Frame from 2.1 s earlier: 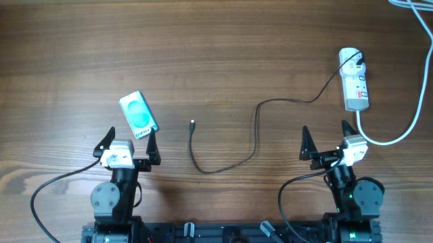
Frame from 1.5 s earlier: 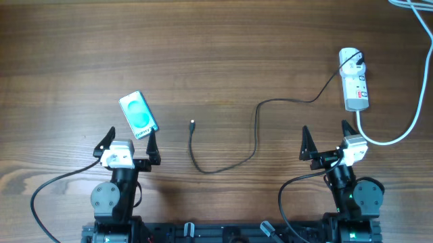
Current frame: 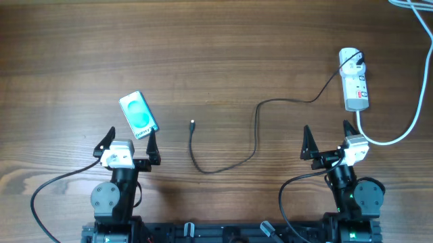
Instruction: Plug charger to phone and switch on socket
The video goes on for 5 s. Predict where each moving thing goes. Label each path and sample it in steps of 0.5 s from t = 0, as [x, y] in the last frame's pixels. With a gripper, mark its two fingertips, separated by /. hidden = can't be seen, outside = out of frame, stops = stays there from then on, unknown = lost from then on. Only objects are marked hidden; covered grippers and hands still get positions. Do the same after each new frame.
phone with turquoise screen: [139, 115] [139, 115] [139, 115] [139, 115] [139, 115] [139, 115] [139, 115] [139, 115] [139, 115] [144, 117] [155, 123]
robot's left gripper: [115, 128]/[151, 129] [115, 128]/[151, 129] [121, 130]/[156, 132] [123, 108]/[160, 112] [135, 80]/[168, 71] [155, 84]/[156, 84] [124, 109]/[153, 93] [131, 124]/[154, 110] [129, 122]/[152, 109] [136, 129]/[157, 117] [158, 139]/[178, 131]

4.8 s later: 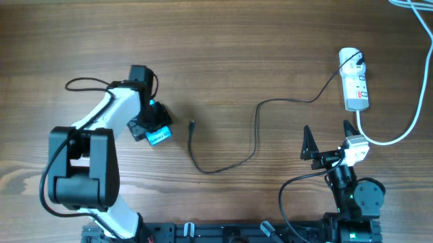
phone with turquoise screen: [151, 122] [162, 125] [166, 130] [166, 132] [168, 132] [169, 131] [169, 130] [168, 130] [170, 119] [171, 111] [171, 111]
robot's left gripper: [147, 135]/[166, 126] [158, 141]/[186, 130] [146, 120]/[173, 107] [154, 132]/[183, 122] [159, 135]/[186, 122] [155, 136]/[182, 122] [156, 136]/[183, 123] [158, 132]/[179, 122] [157, 115]/[179, 107] [159, 109]/[188, 100] [159, 110]/[187, 101]

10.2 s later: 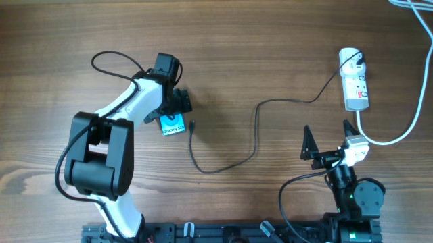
phone with turquoise screen: [170, 112] [170, 112] [170, 112] [170, 109] [170, 103] [175, 103] [182, 103] stops
robot's left gripper: [156, 115]/[184, 108] [156, 115]/[184, 108] [156, 115]/[184, 108] [159, 115]/[181, 109] [160, 105]/[180, 99] [165, 105]/[184, 99] [172, 105]/[190, 98] [178, 105]/[194, 98] stops
robot's right gripper: [307, 126]/[343, 121] [307, 126]/[343, 121] [307, 126]/[343, 121] [307, 126]/[343, 121] [307, 126]/[343, 121] [307, 126]/[343, 121] [307, 126]/[342, 122] [309, 105]/[343, 98] [283, 84]/[298, 85] [215, 103]/[232, 102] [183, 114]/[199, 115]

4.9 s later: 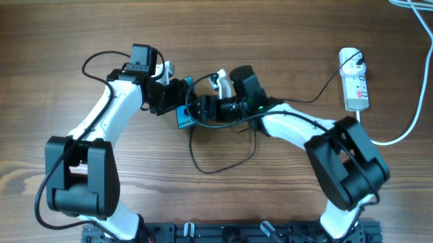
phone with turquoise screen: [185, 102] [184, 101] [184, 101] [184, 101] [179, 93] [173, 73] [173, 70] [173, 71] [174, 75] [173, 86] [181, 103]
robot's left gripper: [178, 105]/[195, 98] [177, 104]/[194, 97] [177, 105]/[194, 97] [177, 105]/[194, 97] [169, 94]/[183, 84] [183, 73]/[183, 69] [183, 71]/[183, 69] [183, 71]/[183, 69] [183, 71]/[183, 70] [182, 76]/[182, 76] [187, 118]/[187, 118]
robot's right gripper: [185, 112]/[202, 113] [182, 111]/[192, 114] [183, 112]/[189, 114] [186, 113]/[187, 114] [183, 101]/[184, 101] [180, 88]/[180, 89] [180, 87]/[181, 87] [181, 89]/[181, 89] [182, 91]/[182, 91] [190, 88]/[193, 93] [213, 98]/[232, 108]

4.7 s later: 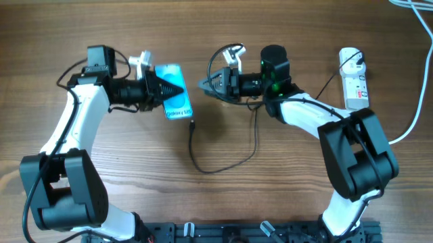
phone with turquoise screen: [173, 91] [187, 111] [201, 132] [202, 130] [202, 130] [202, 130] [201, 133] [201, 137] [198, 137] [187, 135] [176, 133]
robot's left gripper: [181, 93]/[181, 92] [192, 125]/[193, 125] [209, 134]/[211, 132] [216, 129]/[216, 128] [215, 130]/[216, 127] [216, 129]/[216, 129] [215, 132]/[215, 132] [213, 139]/[213, 139] [203, 135]/[203, 135] [156, 112]/[156, 112] [167, 118]/[167, 118]
robot's right gripper: [199, 86]/[205, 93] [220, 94]/[242, 104] [237, 86]/[262, 95] stops

